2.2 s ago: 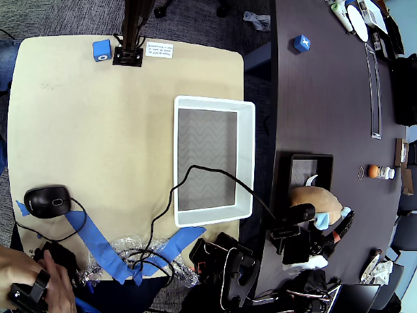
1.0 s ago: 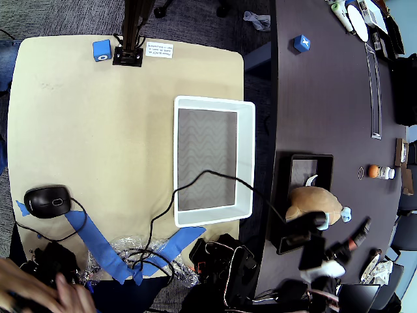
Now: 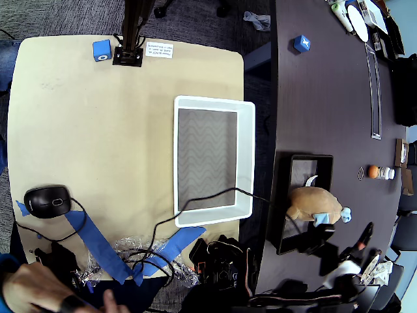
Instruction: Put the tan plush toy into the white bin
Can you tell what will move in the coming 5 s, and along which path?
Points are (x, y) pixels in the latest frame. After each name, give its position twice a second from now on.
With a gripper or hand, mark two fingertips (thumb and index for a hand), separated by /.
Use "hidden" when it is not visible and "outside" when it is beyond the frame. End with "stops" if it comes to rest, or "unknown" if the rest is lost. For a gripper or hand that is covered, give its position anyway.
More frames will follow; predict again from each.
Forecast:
tan plush toy: (316, 205) (316, 205) (316, 204) (316, 201) (317, 200) (317, 200) (317, 201) (318, 195) (320, 185) (301, 178) (256, 177)
black robot gripper: (371, 223)/(330, 233) (366, 210)/(328, 221) (355, 196)/(322, 212) (346, 185)/(316, 206) (340, 184)/(315, 203) (332, 190)/(315, 204) (326, 197)/(315, 204) (327, 197)/(317, 202) (333, 194)/(320, 199) (320, 189)/(303, 197) (280, 183)/(261, 198)
human hand on the left: (55, 312)/(94, 311) (74, 308)/(118, 280) (86, 291)/(127, 245) (94, 275)/(133, 220) (96, 269)/(134, 221) (96, 273)/(130, 234) (93, 280)/(123, 246) (68, 284)/(95, 253) (28, 286)/(52, 256) (3, 287)/(26, 258) outside
human hand on the right: (94, 312)/(108, 291) (111, 309)/(120, 273) (121, 298)/(125, 254) (128, 291)/(130, 248) (130, 293)/(134, 254) (130, 293)/(133, 253) (128, 291)/(130, 248) (97, 289)/(99, 242) (46, 287)/(48, 234) (10, 284)/(12, 233) (0, 280)/(2, 238)

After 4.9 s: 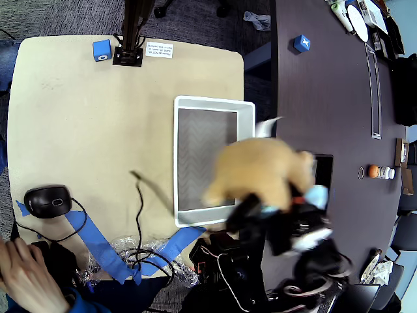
tan plush toy: (261, 175) (237, 184) (228, 183) (221, 180) (220, 175) (220, 173) stops
black robot gripper: (287, 183)/(267, 198) (252, 185)/(238, 200) (244, 180)/(230, 195) (235, 175)/(224, 188) (233, 169)/(222, 185) (233, 160)/(222, 185) (249, 151)/(229, 186) (277, 151)/(240, 189) (306, 165)/(266, 194) (335, 185)/(291, 205) (342, 192)/(300, 207)
human hand on the left: outside outside outside outside outside outside outside (0, 280)/(10, 251) (0, 287)/(23, 258) (7, 293)/(36, 267) (8, 293)/(40, 270)
human hand on the right: (0, 282)/(1, 239) (1, 275)/(7, 236) (0, 266)/(5, 229) (0, 261)/(1, 219) (0, 255)/(1, 212) (0, 256)/(1, 214) (3, 266)/(7, 227) (9, 279)/(16, 246) (20, 286)/(27, 249) (31, 297)/(36, 255) (36, 300)/(39, 257)

